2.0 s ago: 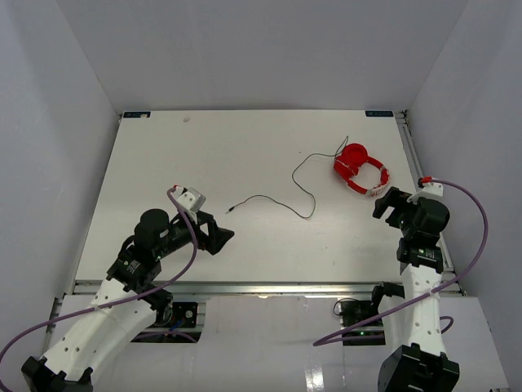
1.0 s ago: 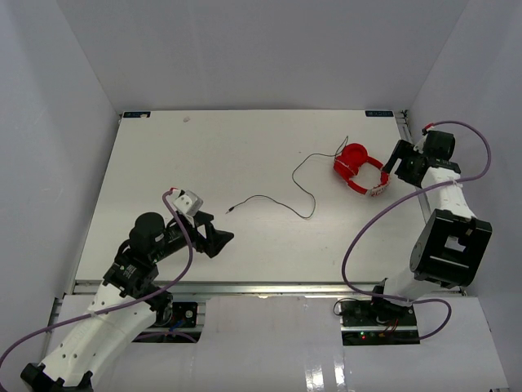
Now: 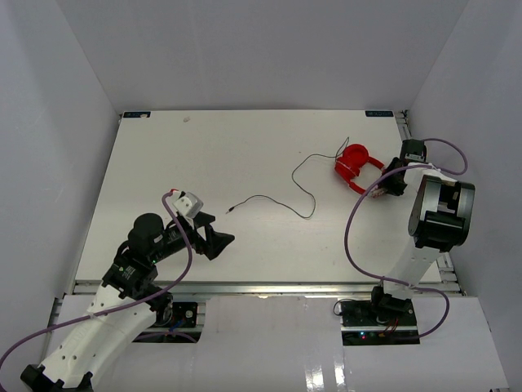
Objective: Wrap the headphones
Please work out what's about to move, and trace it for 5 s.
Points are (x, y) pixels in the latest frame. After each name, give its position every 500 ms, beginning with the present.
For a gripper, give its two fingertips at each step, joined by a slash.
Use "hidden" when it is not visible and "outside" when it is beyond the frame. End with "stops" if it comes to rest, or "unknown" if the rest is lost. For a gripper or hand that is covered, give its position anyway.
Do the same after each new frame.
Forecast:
red headphones: (360, 169) (355, 173) (339, 183) (334, 206) (334, 197) (335, 190) (337, 179) (337, 176) (337, 176) (337, 178) (336, 180)
thin black headphone cable: (297, 185) (292, 186) (280, 195) (279, 215) (274, 221) (282, 226) stops
robot's left gripper: (216, 218)/(234, 235) (216, 218)/(234, 236) (224, 217)/(241, 233) (246, 212)/(261, 234) (280, 226)/(296, 251) (288, 211)/(309, 233) (291, 230)/(307, 251) (301, 231)/(315, 253) (319, 227)/(330, 243) (322, 234)/(324, 236) (315, 229)/(323, 238)
robot's right gripper: (380, 187)/(387, 191) (380, 189)/(381, 190) (365, 176)/(366, 175) (359, 184)/(360, 184) (357, 177)/(358, 177) (355, 171)/(356, 171) (357, 161)/(357, 161) stops

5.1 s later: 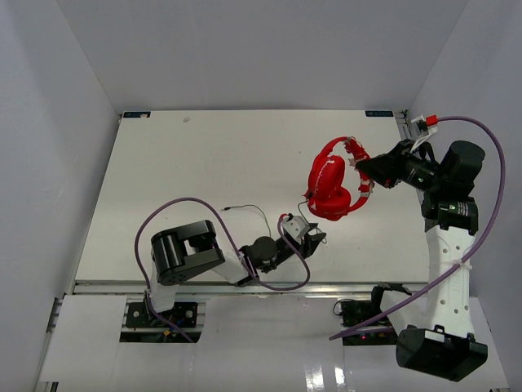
red headphones: (336, 180) (336, 179) (338, 169) (338, 162) (333, 172) (327, 193) (315, 219) (315, 234) (310, 234) (306, 233) (307, 229)
thin black headphone cable: (282, 225) (280, 226) (272, 224) (276, 225) (287, 233) (296, 238) (290, 236) (278, 239) (274, 240) stops
robot's left gripper: (317, 224)/(326, 233) (320, 230)/(320, 230) (302, 224)/(302, 224) (312, 229)/(312, 229) (344, 214)/(344, 214) (353, 224)/(353, 224) (328, 199)/(328, 199) (303, 223)/(303, 223) (287, 212)/(287, 212) (277, 206)/(277, 206) (275, 207)/(275, 207)
robot's right gripper: (357, 162)/(358, 162) (357, 163)/(358, 163) (366, 158)/(367, 158) (376, 157)/(377, 158) (370, 166)/(371, 166) (351, 175)/(352, 175) (336, 188)/(336, 187) (328, 197)/(329, 196) (324, 200)/(324, 199) (319, 194)/(319, 193) (321, 190)/(321, 189)

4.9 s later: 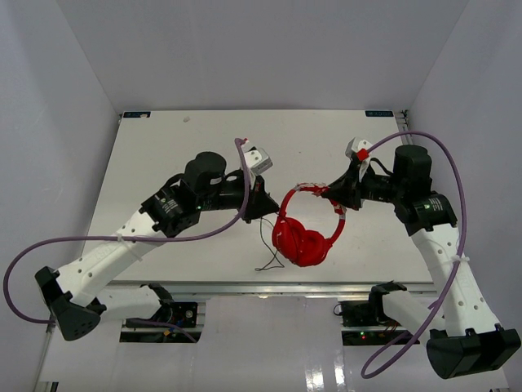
red headphones: (306, 229) (309, 229) (311, 230) (313, 232) (308, 217) (311, 195) (316, 172) (322, 153) (327, 153) (333, 156) (324, 180)
thin black headphone cable: (272, 240) (270, 239) (269, 235) (270, 236) (272, 234) (270, 213) (270, 199) (275, 208) (293, 210) (316, 211) (314, 225)
robot's left gripper: (278, 207)/(278, 207) (275, 208)/(275, 208) (273, 206)/(273, 206) (273, 212)/(273, 212) (282, 214)/(283, 215) (281, 219)/(284, 224) (279, 224)/(283, 229) (280, 232)/(281, 234) (304, 247)/(305, 248) (323, 260)/(323, 260) (331, 259)/(331, 259)
robot's right gripper: (321, 192)/(321, 190) (321, 190)/(321, 189) (321, 191)/(321, 189) (320, 193)/(320, 192) (320, 185)/(320, 184) (323, 172)/(324, 172) (334, 160)/(334, 160) (347, 154)/(348, 155) (361, 151)/(362, 151) (371, 157)/(372, 157) (359, 179)/(360, 179)

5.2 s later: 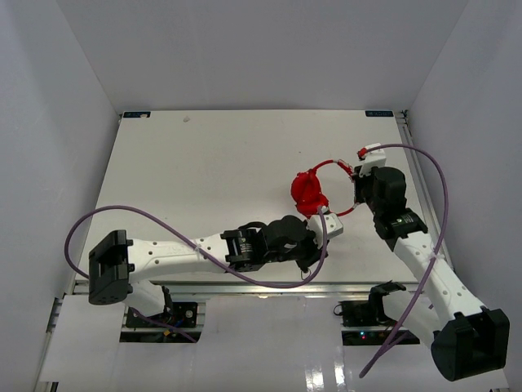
red headphones: (320, 189) (321, 218) (312, 232) (309, 242) (311, 246) (310, 218) (313, 192) (320, 172) (327, 158) (333, 164) (329, 179)
thin black headphone cable: (312, 230) (294, 245) (281, 244) (277, 240) (278, 232) (283, 213) (292, 195) (300, 188) (310, 185) (321, 194) (321, 204)
robot's left gripper: (327, 254)/(327, 254) (304, 229)/(304, 229) (282, 220)/(282, 220) (276, 219)/(276, 219) (268, 214)/(271, 217) (271, 223)/(273, 224) (285, 224)/(285, 224) (297, 225)/(297, 225) (308, 238)/(308, 238) (321, 248)/(321, 248) (334, 248)/(334, 248)
robot's right gripper: (356, 179)/(357, 179) (340, 191)/(340, 191) (329, 205)/(329, 204) (323, 207)/(323, 206) (318, 206)/(318, 205) (326, 184)/(326, 183) (333, 169)/(333, 169) (347, 158)/(348, 158) (358, 156)/(359, 156) (369, 165)/(370, 166) (366, 175)/(367, 175)

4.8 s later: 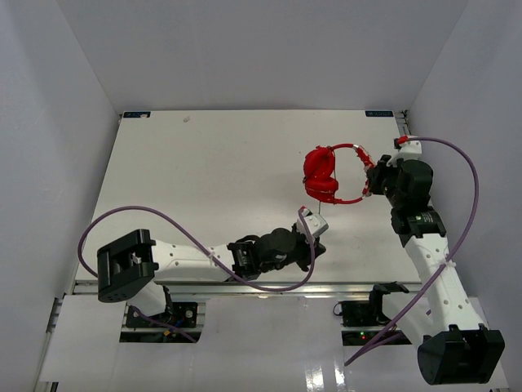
red headphones: (333, 174) (323, 189) (313, 202) (309, 216) (306, 229) (302, 229) (301, 232) (301, 234) (302, 235) (306, 230) (303, 213)
thin black headphone cable: (323, 201) (318, 212) (309, 224) (302, 233) (303, 234) (300, 233) (303, 235) (305, 238) (306, 239) (319, 242) (314, 227)
robot's left gripper: (326, 249)/(326, 249) (335, 245)/(335, 245) (330, 240)/(330, 240) (322, 232)/(324, 233) (313, 224)/(315, 225) (312, 217)/(313, 218) (311, 214)/(315, 217) (308, 212)/(316, 219) (308, 210)/(317, 217) (306, 200)/(317, 209) (247, 202)/(268, 216)
robot's right gripper: (369, 170)/(370, 170) (358, 181)/(359, 180) (346, 191)/(347, 191) (335, 199)/(336, 198) (330, 205)/(331, 205) (327, 207)/(328, 206) (326, 209)/(327, 208) (326, 212)/(327, 211) (327, 212)/(327, 211) (331, 213)/(332, 213) (327, 195)/(328, 194)

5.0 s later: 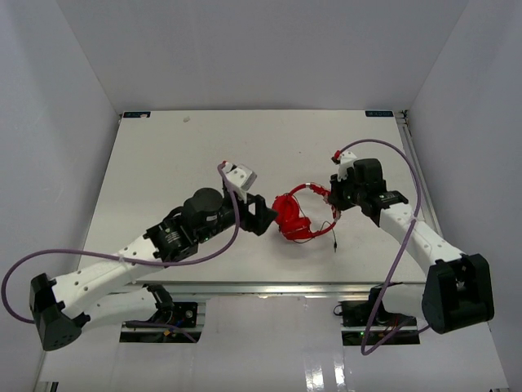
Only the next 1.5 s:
red headphones: (303, 214) (294, 197) stops
thin black headphone cable: (314, 228) (308, 212) stops
robot's left gripper: (257, 197)/(277, 212) (221, 220)/(245, 233) (218, 217)/(243, 230) (224, 224)/(245, 237)
robot's right gripper: (329, 199)/(329, 199) (318, 186)/(321, 186) (317, 181)/(339, 172) (340, 196)/(365, 185)

